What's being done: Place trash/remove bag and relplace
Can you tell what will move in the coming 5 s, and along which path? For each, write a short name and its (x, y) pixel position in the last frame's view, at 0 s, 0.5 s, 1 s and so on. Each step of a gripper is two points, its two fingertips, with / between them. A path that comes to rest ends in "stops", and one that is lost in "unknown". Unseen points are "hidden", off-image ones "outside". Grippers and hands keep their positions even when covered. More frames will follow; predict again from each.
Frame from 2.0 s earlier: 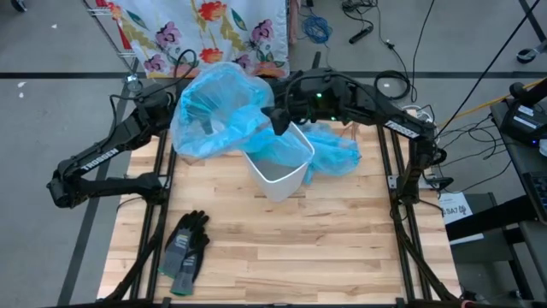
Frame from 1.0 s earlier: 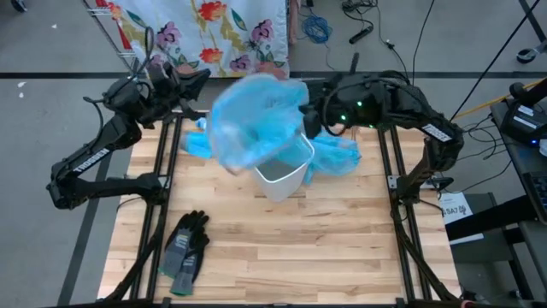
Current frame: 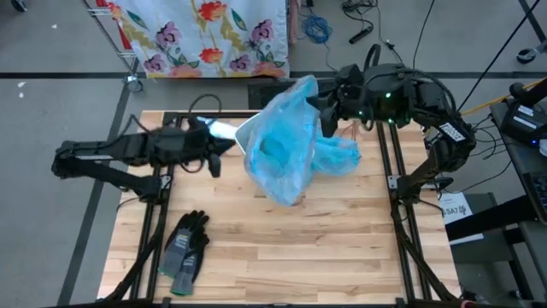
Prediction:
blue plastic trash bag: (282, 142) (285, 141) (288, 141) (287, 143) (285, 147) (281, 151) (281, 151) (282, 155) (283, 158) (282, 157) (264, 148)
robot's left gripper: (235, 140)/(235, 140) (254, 172)/(254, 172) (264, 172)/(264, 172) (259, 163)/(259, 163) (247, 155)/(249, 161) (246, 149)/(250, 157) (249, 152)/(252, 161) (253, 156)/(257, 164) (250, 167)/(254, 174) (257, 166)/(257, 166) (234, 121)/(234, 121)
robot's right gripper: (308, 100)/(308, 100) (310, 94)/(310, 94) (312, 97)/(312, 97) (313, 100)/(313, 100) (308, 105)/(308, 105) (303, 109)/(303, 109) (303, 110)/(303, 110) (300, 114)/(300, 114) (301, 114)/(301, 114) (304, 118)/(304, 118) (313, 147)/(313, 147)

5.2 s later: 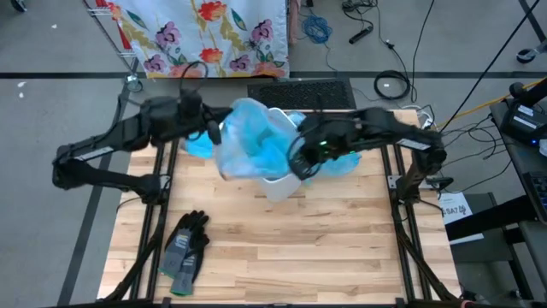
blue plastic trash bag: (254, 143) (254, 136) (256, 133) (261, 134) (265, 137) (265, 138) (265, 139) (266, 139) (268, 137) (270, 133) (272, 134)
robot's left gripper: (232, 109)/(232, 109) (239, 99)/(239, 99) (252, 97)/(252, 97) (255, 94)/(256, 96) (248, 85)/(249, 90) (212, 81)/(216, 86) (223, 102)/(223, 102) (249, 119)/(249, 119) (244, 127)/(244, 127) (236, 130)/(236, 130) (232, 140)/(232, 140)
robot's right gripper: (297, 156)/(297, 156) (276, 161)/(276, 161) (295, 164)/(295, 164) (299, 161)/(301, 160) (305, 154)/(313, 150) (299, 124)/(300, 123) (294, 111)/(294, 111) (287, 118)/(287, 118) (274, 120)/(274, 120) (286, 100)/(286, 100) (296, 119)/(296, 119)

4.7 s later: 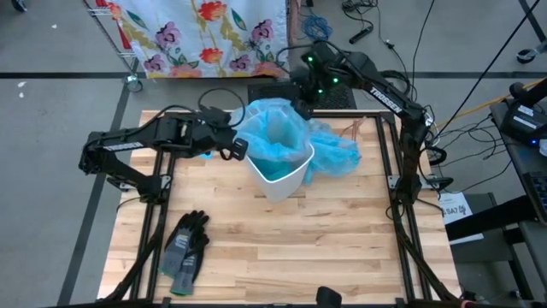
blue plastic trash bag: (271, 133) (273, 135) (275, 138) (277, 140) (278, 140) (278, 140) (278, 141) (277, 143) (276, 145) (273, 148) (268, 153)
robot's left gripper: (235, 130)/(235, 130) (243, 151)/(243, 151) (252, 166)/(252, 166) (254, 163)/(254, 163) (250, 166)/(250, 166) (254, 154)/(254, 154) (273, 152)/(273, 152) (283, 173)/(283, 173) (281, 194)/(281, 194) (277, 200)/(277, 200) (262, 198)/(262, 198)
robot's right gripper: (291, 105)/(291, 105) (295, 125)/(295, 125) (308, 123)/(308, 123) (320, 112)/(320, 112) (323, 110)/(323, 110) (317, 115)/(317, 115) (312, 125)/(312, 125) (319, 137)/(319, 137) (319, 147)/(319, 147) (318, 149)/(318, 149) (309, 174)/(309, 174)

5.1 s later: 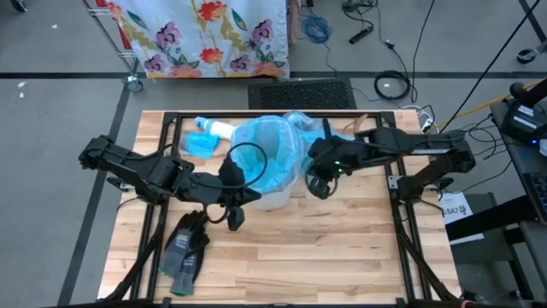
robot's left gripper: (261, 196)/(261, 196) (259, 195)/(259, 195) (259, 195)/(259, 195) (260, 195)/(260, 195) (260, 195)/(260, 195) (260, 195)/(260, 195) (260, 194)/(260, 194) (244, 185)/(244, 185) (221, 187)/(221, 187) (210, 167)/(210, 167) (221, 141)/(221, 141)
robot's right gripper: (308, 173)/(308, 173) (300, 168)/(300, 167) (293, 178)/(293, 169) (291, 179)/(289, 170) (293, 179)/(293, 179) (299, 189)/(299, 189) (291, 191)/(292, 187) (299, 202)/(299, 192) (316, 186)/(316, 186) (315, 182)/(315, 182) (316, 137)/(316, 137)

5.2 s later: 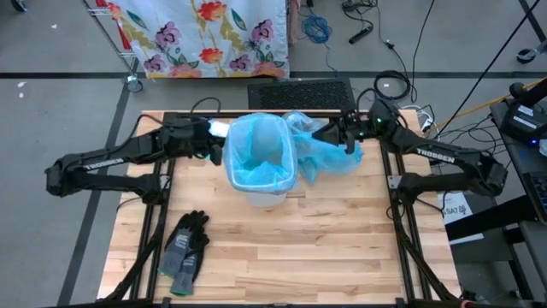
robot's left gripper: (230, 141)/(230, 141) (230, 137)/(230, 137) (238, 144)/(238, 144) (236, 147)/(236, 147) (220, 144)/(220, 144) (224, 167)/(224, 167) (232, 174)/(232, 174) (238, 176)/(238, 176) (229, 176)/(229, 176) (221, 172)/(221, 172) (229, 176)/(229, 177)
robot's right gripper: (312, 135)/(312, 135) (297, 137)/(297, 137) (289, 145)/(289, 145) (290, 150)/(290, 150) (305, 149)/(305, 149) (301, 168)/(301, 168) (293, 175)/(293, 175) (287, 185)/(287, 185) (297, 187)/(297, 187) (312, 184)/(312, 184) (312, 186)/(312, 186)

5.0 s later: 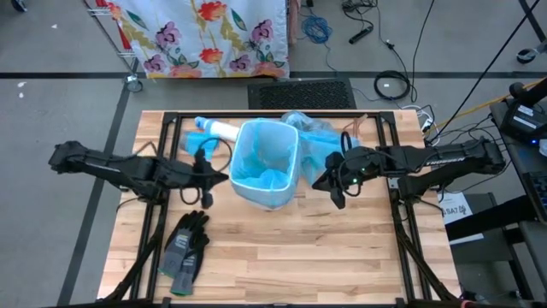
robot's left gripper: (229, 176)/(229, 177) (225, 191)/(225, 192) (219, 195)/(219, 196) stops
robot's right gripper: (312, 186)/(312, 186) (316, 186)/(316, 186) (321, 182)/(321, 182) (325, 177)/(325, 177) (334, 171)/(334, 171) (341, 171)/(341, 171) (346, 179)/(346, 179) (346, 185)/(346, 185) stops

